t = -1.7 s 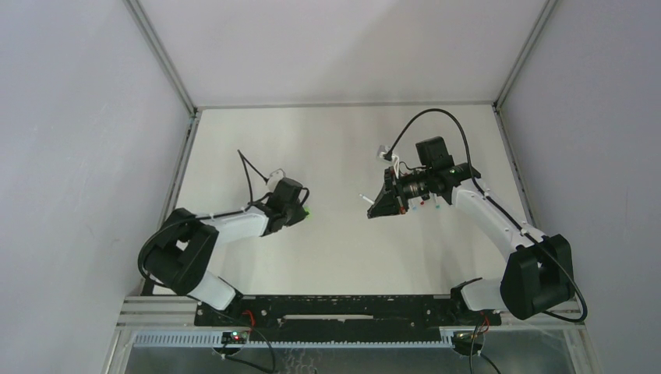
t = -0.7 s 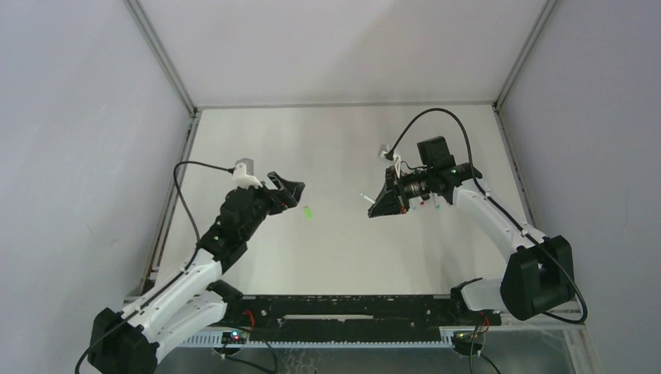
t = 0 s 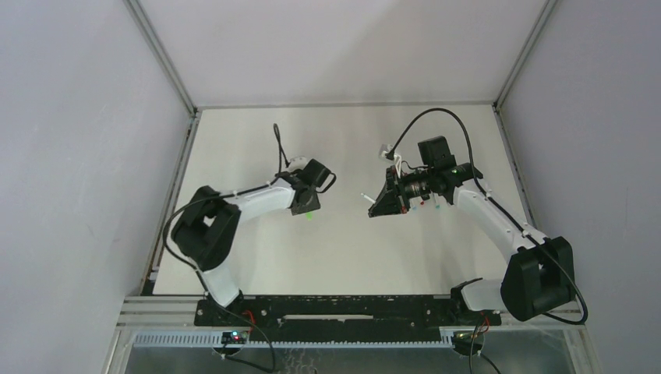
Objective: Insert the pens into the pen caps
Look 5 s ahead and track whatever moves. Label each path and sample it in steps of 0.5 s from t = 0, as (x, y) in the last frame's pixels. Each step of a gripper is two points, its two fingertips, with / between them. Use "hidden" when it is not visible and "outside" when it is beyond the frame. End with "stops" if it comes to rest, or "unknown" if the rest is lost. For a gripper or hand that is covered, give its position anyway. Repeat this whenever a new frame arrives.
light green pen cap: (308, 212) (308, 212) (310, 204) (321, 190) (342, 184) (352, 173) (357, 170) (360, 171) stops
robot's left gripper: (301, 210)/(312, 207) (306, 210)/(310, 209) (309, 208)/(309, 208) (314, 180)/(314, 180) (334, 177)/(334, 177) (342, 161)/(342, 161) (349, 164)/(349, 164) stops

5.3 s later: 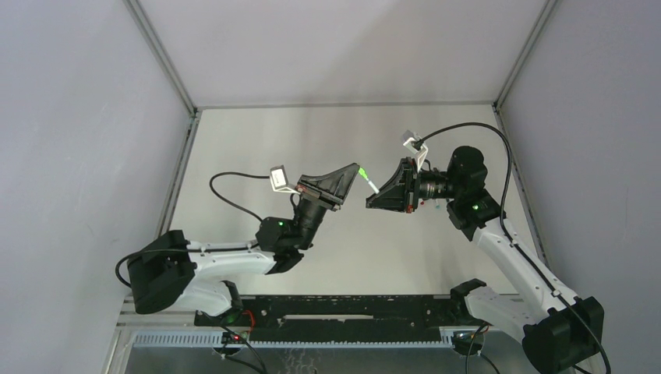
light green pen cap: (362, 174) (362, 177) (365, 178) (369, 181) (371, 182) (368, 182) (369, 178) (381, 175) (392, 180) (392, 182) (391, 185)
white pen: (376, 190) (375, 191) (376, 192) (379, 193) (380, 194) (378, 194) (379, 189) (390, 186) (399, 190) (399, 193) (398, 195)
robot's left gripper: (354, 165)/(354, 165) (354, 169)/(354, 169) (357, 171)/(357, 171) (367, 173)/(367, 173) (365, 178)/(365, 178) (372, 196)/(374, 196) (353, 216)/(362, 223) (332, 223)/(347, 231) (326, 224)/(341, 231) (325, 224)/(341, 231) (307, 204)/(326, 210)
robot's right gripper: (367, 202)/(367, 201) (367, 203)/(367, 202) (368, 204)/(368, 202) (371, 206)/(371, 204) (371, 207)/(371, 206) (369, 207)/(370, 206) (378, 199)/(378, 197) (391, 196)/(393, 196) (402, 199)/(405, 198) (402, 200)/(407, 198) (409, 179)/(416, 174)

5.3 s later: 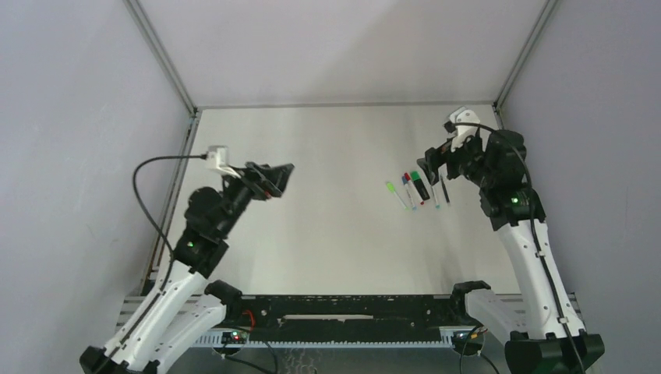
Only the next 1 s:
robot's left gripper: (269, 165)/(291, 164) (236, 148)/(261, 146) (224, 158)/(249, 165)
robot's right gripper: (418, 158)/(447, 140) (434, 123)/(469, 103) (436, 126)/(471, 111)

